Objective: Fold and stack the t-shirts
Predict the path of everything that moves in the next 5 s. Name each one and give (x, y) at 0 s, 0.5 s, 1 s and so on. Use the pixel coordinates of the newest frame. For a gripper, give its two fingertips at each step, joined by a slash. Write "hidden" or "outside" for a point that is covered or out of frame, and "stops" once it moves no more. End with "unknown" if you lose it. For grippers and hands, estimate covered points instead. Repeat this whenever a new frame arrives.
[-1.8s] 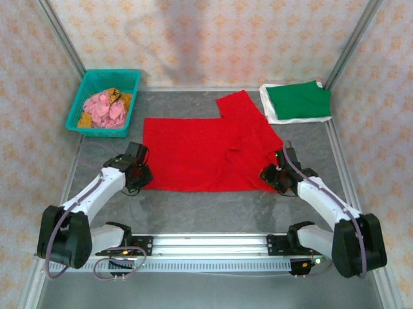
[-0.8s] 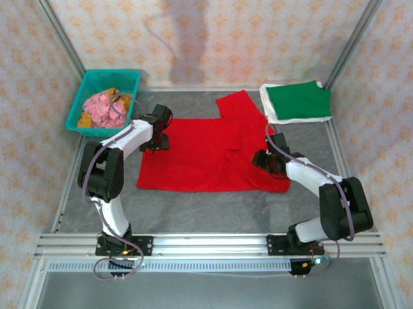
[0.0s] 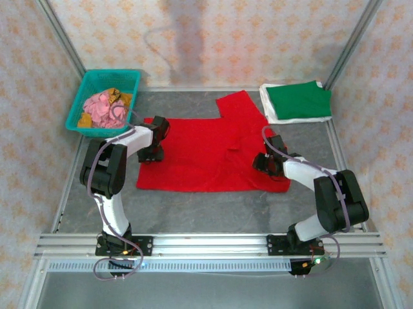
robot's left gripper: (144, 160)/(153, 160) (145, 160)/(147, 160) (140, 159)/(140, 159) (131, 153)/(132, 153) (126, 154)/(136, 153) (134, 170)/(144, 168) (137, 170)/(147, 168) (136, 172)/(145, 169) (135, 173)/(145, 170) (131, 171)/(141, 168) (136, 167)/(146, 164)
robot's right gripper: (257, 164)/(263, 166) (260, 165)/(266, 167) (262, 164)/(268, 167) (263, 163)/(268, 166) (259, 161)/(265, 163) (231, 149)/(240, 151) (228, 141)/(231, 142) (235, 138)/(235, 138) (243, 124)/(243, 124) (240, 119)/(249, 122) (245, 145)/(251, 147)

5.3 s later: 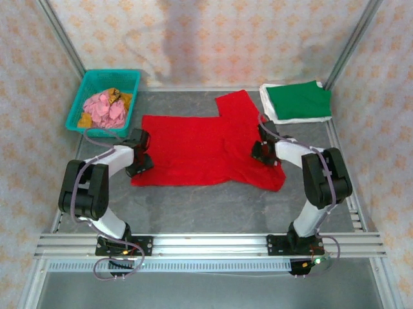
red t-shirt: (212, 147) (212, 147) (212, 147) (212, 153) (212, 154) (212, 154) (216, 159) (221, 167) stops
robot's left gripper: (137, 171)/(146, 167) (135, 171)/(145, 167) (141, 183)/(152, 179) (138, 191)/(149, 186) (144, 175)/(158, 169) (145, 164)/(157, 158) (148, 186)/(161, 181) (155, 170)/(169, 165) (215, 161)/(230, 162) (231, 166)/(239, 167) (232, 169)/(232, 169)
robot's right gripper: (255, 155)/(260, 158) (260, 155)/(266, 158) (253, 177)/(260, 181) (266, 187)/(272, 191) (253, 152)/(260, 155) (239, 148)/(246, 150) (249, 161)/(255, 164) (251, 149)/(260, 153) (248, 150)/(255, 153) (249, 153)/(253, 155) (252, 152)/(257, 155)

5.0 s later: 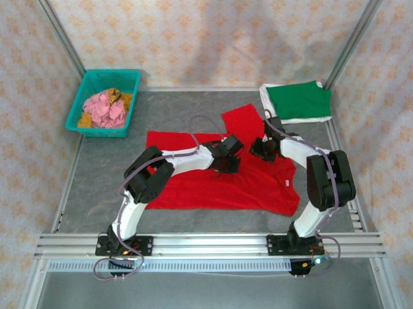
robot's left gripper: (232, 169)/(232, 169) (232, 169)/(232, 169) (232, 168)/(232, 168) (231, 166)/(231, 166) (233, 160)/(233, 160) (213, 157)/(223, 158) (175, 168)/(185, 168) (168, 185)/(178, 183) (150, 144)/(164, 139) (135, 142)/(150, 137) (141, 143)/(156, 140)
robot's right gripper: (252, 152)/(257, 155) (249, 153)/(256, 156) (246, 162)/(247, 163) (250, 156)/(250, 156) (254, 153)/(254, 153) (252, 147)/(259, 149) (251, 160)/(255, 161) (255, 168)/(259, 170) (253, 127)/(261, 131) (246, 102)/(258, 105) (244, 105)/(257, 108)

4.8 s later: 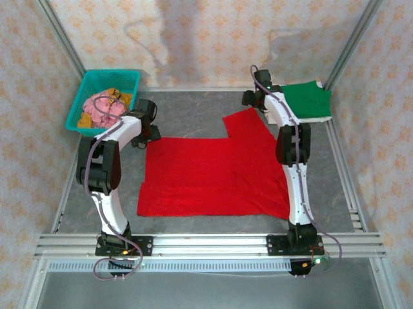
red t-shirt: (223, 173) (223, 173) (223, 173) (223, 173) (222, 172) (223, 172) (223, 173) (221, 173) (220, 173) (218, 175) (218, 182)
robot's left gripper: (139, 142)/(153, 138) (145, 144)/(156, 142) (144, 141)/(158, 137) (150, 138)/(151, 138) (147, 133)/(147, 133) (143, 140)/(143, 140) (141, 140)/(141, 140) (147, 129)/(147, 129) (145, 135)/(145, 135) (145, 144)/(145, 144) (136, 161)/(141, 160)
robot's right gripper: (246, 101)/(259, 104) (245, 106)/(254, 108) (243, 106)/(251, 109) (244, 108)/(244, 108) (244, 106)/(244, 106) (250, 104)/(250, 104) (258, 108)/(258, 108) (260, 96)/(260, 96) (259, 105)/(259, 105) (267, 125)/(267, 125) (273, 153)/(273, 153)

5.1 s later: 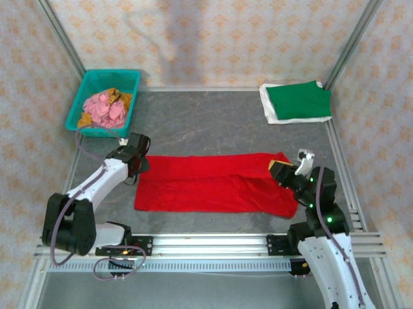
robot's left gripper: (131, 167)/(140, 164) (146, 153)/(157, 152) (166, 159)/(177, 160) (166, 160)/(176, 161) (164, 159)/(174, 160) (160, 158)/(169, 159) (155, 159)/(166, 159) (156, 158)/(166, 159) (146, 159)/(157, 158) (147, 165)/(157, 164) (145, 162)/(154, 159)
robot's right gripper: (271, 161)/(276, 162) (262, 155)/(268, 157) (256, 165)/(267, 166) (258, 172)/(262, 172) (259, 170)/(259, 170) (253, 171)/(253, 171) (229, 208)/(233, 207) (269, 154)/(277, 160) (274, 160)/(281, 167) (270, 158)/(277, 163) (264, 167)/(269, 171)

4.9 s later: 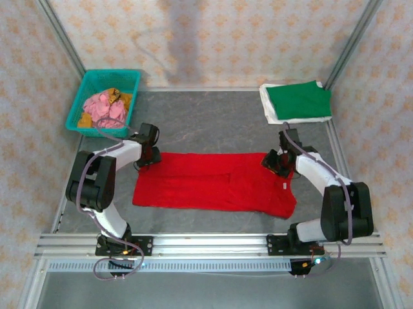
red t-shirt: (216, 182) (210, 175) (196, 167) (196, 167) (194, 166) (197, 159) (198, 156) (199, 157) stops
robot's left gripper: (146, 161)/(155, 159) (139, 178)/(148, 174) (135, 180)/(144, 175) (146, 165)/(155, 161) (148, 165)/(157, 162) (161, 184)/(171, 181) (164, 164)/(173, 161) (166, 167)/(174, 165) (177, 179)/(186, 177) (167, 156)/(177, 153) (176, 130)/(182, 129)
robot's right gripper: (265, 165)/(271, 169) (250, 150)/(255, 153) (226, 120)/(232, 123) (245, 143)/(250, 146) (236, 149)/(241, 152) (222, 116)/(228, 119) (222, 141)/(227, 143) (215, 154)/(218, 155) (220, 143)/(224, 145) (220, 135)/(226, 137) (214, 127)/(218, 128)

